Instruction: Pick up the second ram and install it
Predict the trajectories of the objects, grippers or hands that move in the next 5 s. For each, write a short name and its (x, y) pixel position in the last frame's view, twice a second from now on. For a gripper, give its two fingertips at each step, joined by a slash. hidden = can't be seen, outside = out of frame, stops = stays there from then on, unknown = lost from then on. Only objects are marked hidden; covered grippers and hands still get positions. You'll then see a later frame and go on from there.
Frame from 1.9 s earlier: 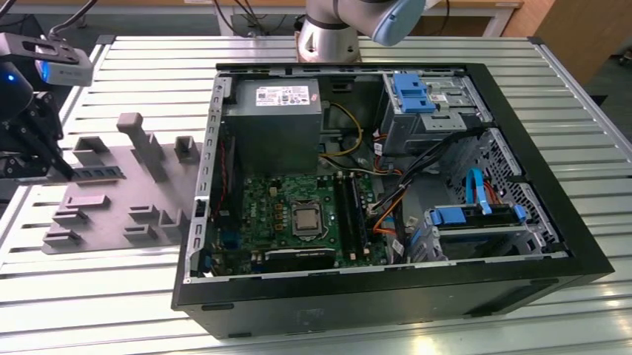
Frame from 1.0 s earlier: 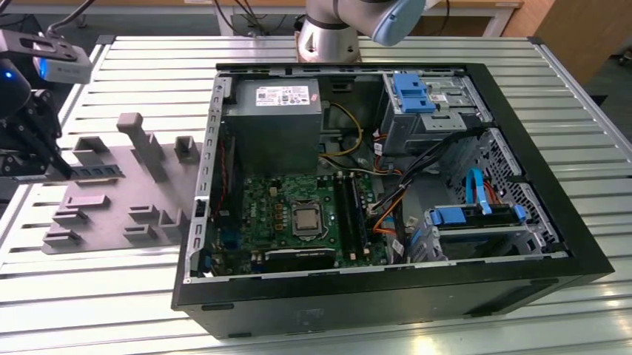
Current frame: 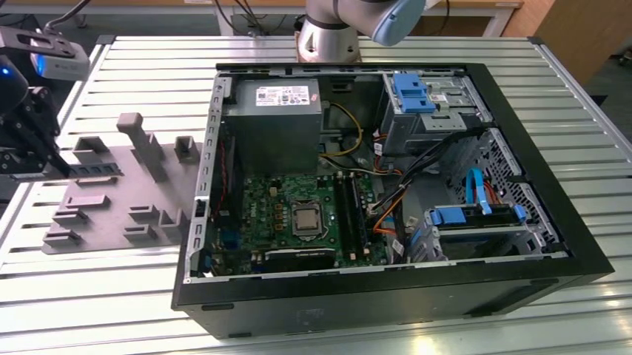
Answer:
RAM stick: (67, 173) (66, 171) (65, 170) (64, 169) (63, 169) (61, 168) (60, 167) (59, 166) stops

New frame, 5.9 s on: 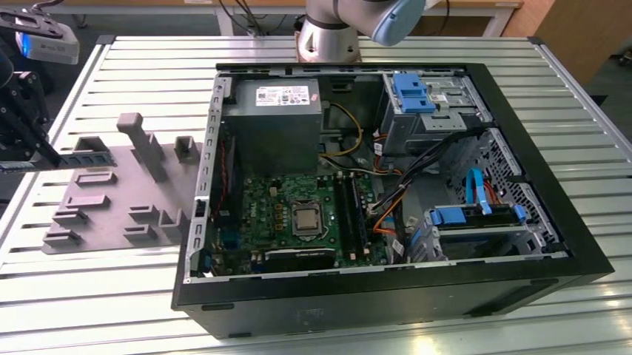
RAM stick: (55, 162) (54, 160) (52, 158) (51, 156) (50, 154) (49, 153) (48, 153) (47, 150) (44, 147) (42, 144) (40, 142)
gripper: (56, 174)/(55, 176) (54, 172)/(53, 174) (52, 169)/(51, 172) (50, 167)/(49, 170) (49, 166)/(47, 169) (48, 165)/(47, 168) (47, 164)/(46, 167) (45, 162)/(44, 165) (42, 159)/(41, 162) stops

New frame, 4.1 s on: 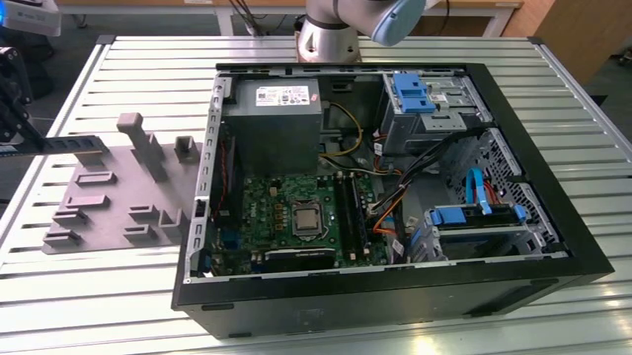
RAM stick: (43, 146) (42, 144) (40, 142) (38, 139) (34, 135) (31, 131) (27, 127) (24, 123) (21, 119) stops
gripper: (42, 159)/(40, 162) (40, 157)/(39, 160) (38, 156)/(37, 158) (35, 153)/(34, 156) (33, 150)/(31, 153) (29, 146)/(27, 149) (25, 142)/(23, 145) (21, 138)/(20, 141) (17, 135)/(16, 138) stops

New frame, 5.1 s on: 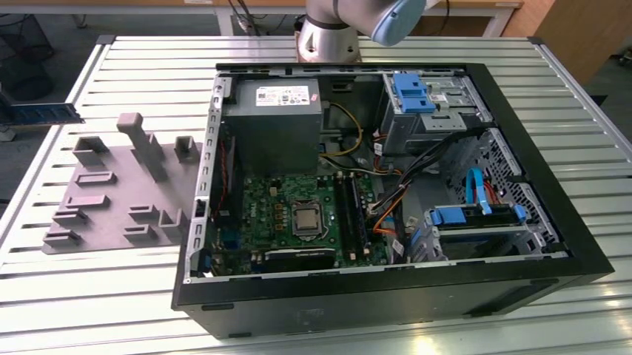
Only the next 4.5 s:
RAM stick: (19, 114) (21, 114) (24, 114) (27, 114) (29, 114) (31, 114) (34, 114) (36, 114) (38, 114) (41, 114)
gripper: (15, 132)/(14, 135) (18, 132)/(17, 135) (21, 132)/(19, 135) (23, 132)/(22, 135) (26, 132)/(25, 135) (28, 132)/(27, 135) (31, 132)/(30, 135) (34, 132)/(32, 134) (36, 132)/(35, 134) (39, 131)/(37, 134)

